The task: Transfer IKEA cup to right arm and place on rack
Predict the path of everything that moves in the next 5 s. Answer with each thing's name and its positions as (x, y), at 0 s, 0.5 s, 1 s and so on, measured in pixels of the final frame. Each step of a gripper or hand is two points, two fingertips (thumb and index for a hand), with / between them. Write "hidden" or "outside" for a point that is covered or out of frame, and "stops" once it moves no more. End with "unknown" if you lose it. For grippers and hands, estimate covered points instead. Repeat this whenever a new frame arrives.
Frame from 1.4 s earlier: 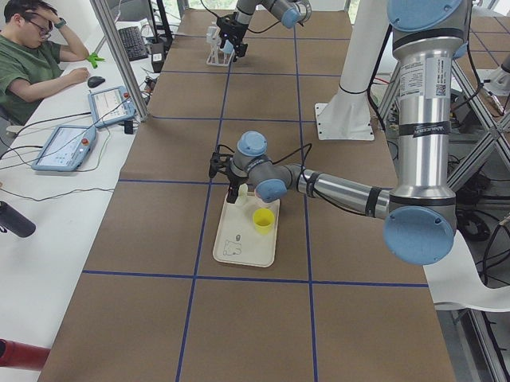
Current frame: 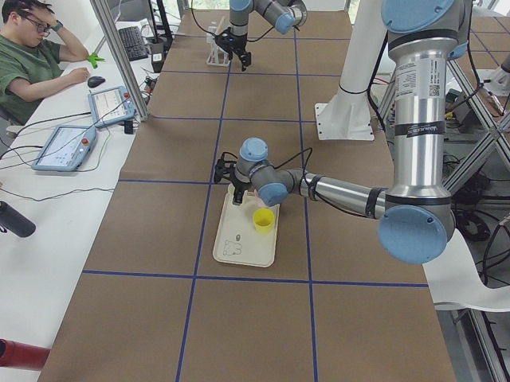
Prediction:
robot's left gripper: (234, 203)/(237, 190) (237, 201)/(238, 195) (236, 199)/(236, 198) (233, 196)/(234, 195) (226, 175)/(226, 174) (223, 134)/(223, 133) (221, 105)/(221, 104) (225, 88)/(225, 87) (232, 81)/(232, 80) (238, 83)/(238, 82) (239, 83)/(239, 83)
robot's right gripper: (244, 71)/(232, 61) (245, 71)/(232, 61) (244, 72)/(232, 61) (242, 73)/(230, 62) (237, 77)/(224, 67) (238, 83)/(223, 74) (243, 86)/(227, 78) (249, 87)/(231, 81) (252, 88)/(233, 82) stops

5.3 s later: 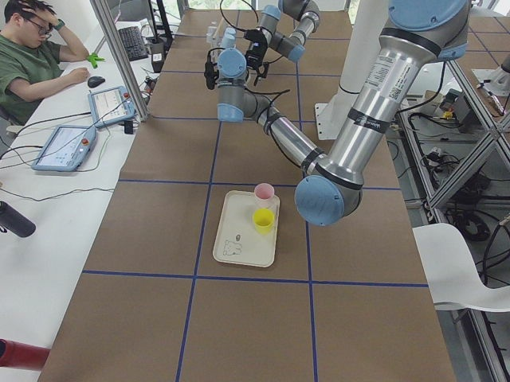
robot's left gripper: (239, 84)/(239, 83) (240, 85)/(240, 84) (241, 86)/(241, 85) (241, 86)/(241, 85) (241, 86)/(241, 85) (241, 86)/(241, 85) (241, 86)/(241, 85) (241, 87)/(241, 84) (241, 94)/(241, 76) (241, 97)/(240, 74) (233, 109)/(231, 86)
robot's right gripper: (254, 86)/(235, 79) (255, 86)/(236, 79) (255, 85)/(236, 78) (255, 85)/(236, 78) (255, 86)/(237, 79) (255, 86)/(239, 80) (253, 86)/(240, 81) (253, 86)/(240, 81) (253, 86)/(239, 81) (247, 83)/(234, 77) (233, 79)/(221, 73)

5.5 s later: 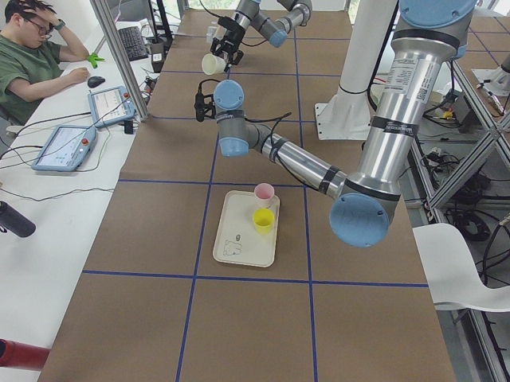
cream cup: (213, 64) (205, 48) (198, 32) (197, 16) (199, 12) (201, 16) (203, 22) (204, 28) (205, 30) (207, 31) (208, 34)
robot's left gripper: (223, 138)/(224, 114) (222, 148)/(223, 125) stops
robot's right gripper: (220, 67)/(209, 61) (211, 52)/(200, 45) (207, 27)/(195, 20) (206, 12)/(194, 8) (206, 3)/(196, 4) (208, 10)/(197, 12) (209, 15)/(198, 17) (210, 20)/(200, 21) (211, 19)/(201, 21) (213, 20)/(203, 22) (215, 23)/(205, 25)

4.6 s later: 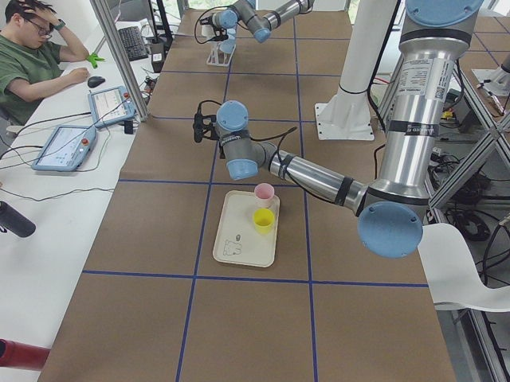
hand in image (person's left, with watch) on the left: (35, 15)/(23, 9) (35, 15)/(23, 9) (35, 15)/(23, 9) (36, 13)/(25, 6) (38, 9)/(29, 2) (31, 19)/(25, 12) (25, 29)/(20, 22) (25, 33)/(19, 25) (25, 35)/(19, 27) (28, 35)/(20, 27) (33, 35)/(21, 25)
robot's left gripper: (222, 152)/(223, 128) (222, 152)/(223, 128) (222, 152)/(223, 128) (222, 152)/(223, 128) (222, 152)/(223, 128) (220, 156)/(222, 133) (225, 187)/(230, 164) (238, 218)/(245, 196) (255, 236)/(260, 213) (260, 239)/(264, 217) (260, 233)/(262, 221)
robot's right gripper: (213, 21)/(203, 23) (215, 24)/(205, 26) (218, 27)/(205, 30) (216, 25)/(202, 28) (210, 23)/(195, 22) (217, 35)/(202, 27) (224, 50)/(211, 39) (228, 63)/(218, 53) (238, 74)/(228, 64) stops

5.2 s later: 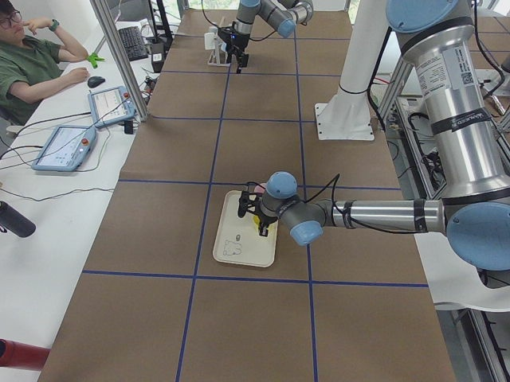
yellow cup: (263, 220) (256, 217) (250, 215) hidden hidden hidden hidden hidden hidden hidden hidden
hand in image (person's left, with watch) on the left: (34, 34)/(22, 24) (36, 59)/(27, 56) (38, 82)/(33, 88) (38, 82)/(33, 88) (40, 83)/(35, 89) (44, 83)/(39, 92) (47, 84)/(42, 95) stops
hand in image (person's right) on the right: (83, 69)/(88, 72) (82, 69)/(87, 72) (82, 68)/(87, 72) (79, 68)/(84, 72) (72, 69)/(77, 72) (63, 69)/(68, 73) (54, 70)/(59, 73) (55, 70)/(60, 74) stops
robot's left gripper: (260, 229)/(261, 225) (260, 227)/(260, 226) (251, 226)/(251, 226) (233, 197)/(233, 196) (223, 144)/(223, 143) (227, 103)/(226, 102) (234, 85)/(233, 84) (239, 75)/(239, 74) (245, 72)/(245, 71) stops
robot's right gripper: (238, 74)/(229, 64) (238, 74)/(229, 64) (238, 74)/(228, 64) (235, 73)/(224, 64) (235, 76)/(224, 66) (244, 78)/(230, 71) (252, 79)/(236, 72) (258, 74)/(239, 68) (257, 73)/(239, 65) stops

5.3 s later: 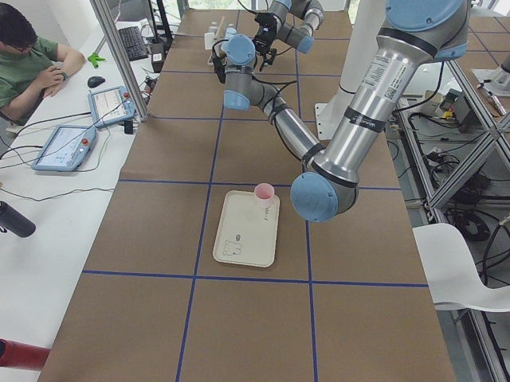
yellow cup: hidden hidden hidden hidden hidden hidden hidden hidden (217, 25) (226, 13) (233, 4)
robot's left gripper: (247, 70)/(247, 70) (247, 70)/(247, 69) (247, 70)/(247, 69) (247, 69)/(247, 68) (247, 68)/(247, 66) (248, 78)/(243, 59) (239, 93)/(234, 69) (228, 126)/(227, 103) (223, 152)/(226, 129) (222, 160)/(225, 137) (222, 160)/(225, 138)
robot's right gripper: (259, 71)/(241, 63) (259, 70)/(241, 63) (258, 70)/(241, 63) (256, 69)/(241, 63) (254, 69)/(240, 62) (252, 68)/(239, 62) (237, 66)/(225, 59) (225, 52)/(214, 44) (223, 32)/(213, 23) (229, 14)/(219, 6) (239, 3)/outside

